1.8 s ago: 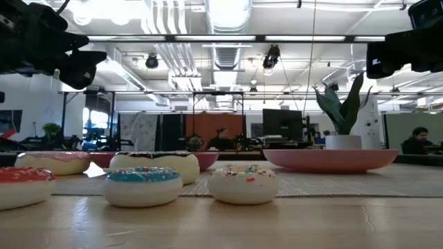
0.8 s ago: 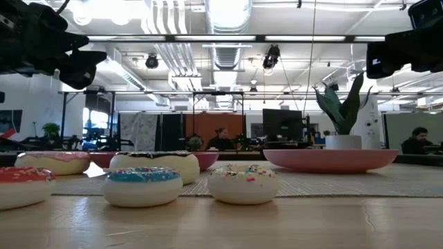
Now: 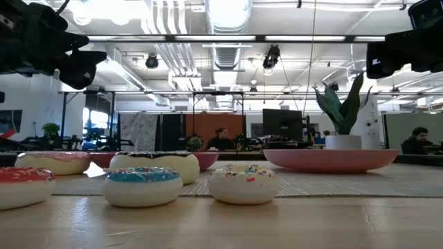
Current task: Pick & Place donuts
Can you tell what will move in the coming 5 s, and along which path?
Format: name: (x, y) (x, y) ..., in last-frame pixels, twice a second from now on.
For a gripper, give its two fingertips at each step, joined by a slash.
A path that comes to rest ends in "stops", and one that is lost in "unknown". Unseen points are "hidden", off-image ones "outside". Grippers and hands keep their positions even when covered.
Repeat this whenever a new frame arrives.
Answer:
large orange donut: hidden hidden hidden hidden hidden hidden hidden hidden hidden (345, 140) (338, 125)
robot's right gripper: (382, 42)/(370, 47) (382, 42)/(370, 47) (380, 33)/(371, 47) (343, 41)/(342, 53) (319, 78)/(325, 85) (335, 110)/(359, 111) (344, 141)/(362, 134) (346, 155)/(363, 149) (357, 165)/(365, 161) (340, 136)/(340, 136) (343, 112)/(343, 112)

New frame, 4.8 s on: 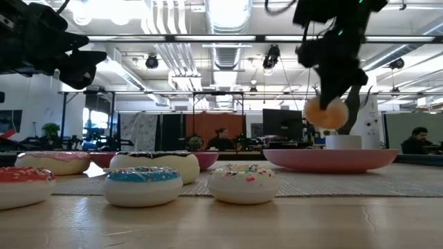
large orange donut: (326, 113) (355, 141) (356, 156) stops
large pink-frosted donut: (53, 163) (53, 163) (53, 163) (53, 163) (53, 163) (53, 163) (53, 163) (53, 163) (53, 162) (68, 154) (106, 114)
robot's left gripper: (103, 64)/(89, 53) (103, 64)/(89, 53) (103, 64)/(89, 53) (104, 60)/(91, 49) (110, 45)/(106, 25) (104, 80)/(107, 64) (54, 137)/(56, 128) (55, 154)/(57, 146) (43, 175)/(44, 173) (51, 175)/(51, 175) (95, 108)/(95, 108)
robot's right gripper: (325, 109)/(325, 109) (357, 142)/(357, 142) (347, 138)/(346, 137) (295, 88)/(300, 99) (279, 85)/(287, 97) (278, 87)/(286, 98) (278, 94)/(286, 103) (280, 96)/(288, 105) (279, 98)/(288, 106) (274, 96)/(283, 104) (252, 80)/(264, 92)

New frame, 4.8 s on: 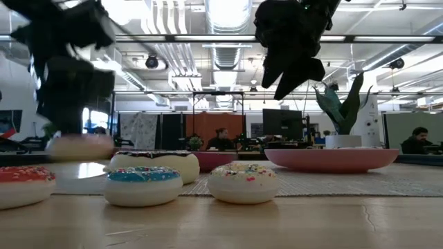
large pink-frosted donut: (80, 147) (142, 79) (190, 68) (221, 67) (252, 96) (276, 119) (291, 132) (305, 146) (311, 151) stops
robot's left gripper: (79, 140)/(79, 140) (141, 76)/(141, 76) (184, 69)/(184, 69) (207, 60)/(207, 60) (199, 71)/(202, 65) (166, 88)/(171, 84) (153, 86)/(158, 81) (133, 72)/(136, 63) (128, 74)/(128, 59) (135, 73)/(141, 53) (147, 130)/(161, 114)
robot's right gripper: (266, 88)/(276, 98) (221, 57)/(232, 75) (213, 41)/(225, 67) (216, 44)/(227, 68) (231, 73)/(231, 74) (293, 127)/(293, 127) (302, 137)/(309, 139) (314, 127)/(326, 128) (296, 60)/(308, 72) (342, 58)/(345, 72) (349, 52)/(348, 65)

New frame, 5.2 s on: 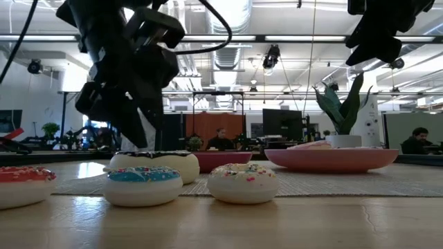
large chocolate-frosted donut: (154, 168) (154, 168) (218, 146) (281, 124) (318, 140) (309, 142) stops
robot's left gripper: (148, 144)/(162, 130) (130, 176)/(142, 169) (177, 119)/(177, 119) (270, 95)/(270, 95) (300, 137)/(300, 137) (283, 140)/(297, 136) (256, 106)/(269, 102) (164, 108)/(174, 107) (127, 142)/(137, 141) (129, 154)/(138, 153) (135, 161)/(138, 160)
robot's right gripper: (348, 49)/(348, 63) (346, 49)/(347, 63) (345, 50)/(347, 64) (344, 49)/(347, 63) (348, 35)/(350, 52) (355, 43)/(357, 58) (355, 46)/(357, 60) (356, 55)/(358, 69) (355, 56)/(358, 70) (348, 60)/(354, 74) (347, 64)/(353, 78)

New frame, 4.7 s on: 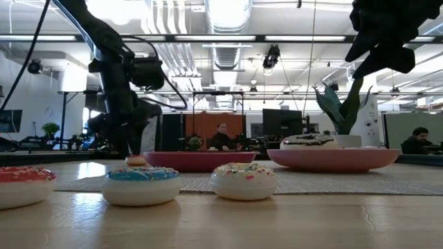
small pink-frosted donut: (137, 160) (138, 156) (164, 151) (180, 149) hidden hidden hidden hidden hidden hidden hidden
small yellowish donut: hidden hidden hidden hidden hidden hidden hidden hidden (160, 112) (171, 152) hidden
robot's left gripper: (129, 156)/(137, 155) (139, 155)/(140, 155) (186, 126)/(186, 126) (178, 149)/(181, 149) (161, 114)/(166, 111) (20, 126)/(11, 122) outside outside (163, 115)/(163, 115) (170, 156)/(172, 156) (154, 115)/(156, 110)

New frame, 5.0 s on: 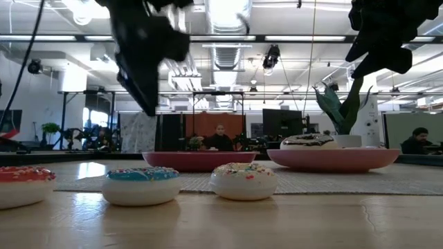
small red sprinkled donut: (17, 187) (17, 187) (20, 187) (96, 114) (187, 122) (216, 149) (219, 127) hidden hidden hidden hidden
robot's left gripper: (154, 115)/(156, 110) (57, 142)/(42, 127) (25, 194)/(7, 192) (80, 143)/(80, 143) (202, 117)/(202, 117) (213, 148)/(213, 148) (210, 126)/(216, 126) (207, 132)/(215, 132) (166, 112)/(161, 104) (146, 156)/(146, 150) (159, 161)/(160, 155)
robot's right gripper: (348, 63)/(352, 76) (349, 64)/(352, 77) (348, 64)/(352, 77) (349, 64)/(353, 77) (349, 65)/(353, 78) (349, 65)/(353, 78) (349, 65)/(353, 78) (336, 48)/(338, 65) (338, 50)/(341, 68) (342, 52)/(342, 69) (342, 52)/(343, 70)

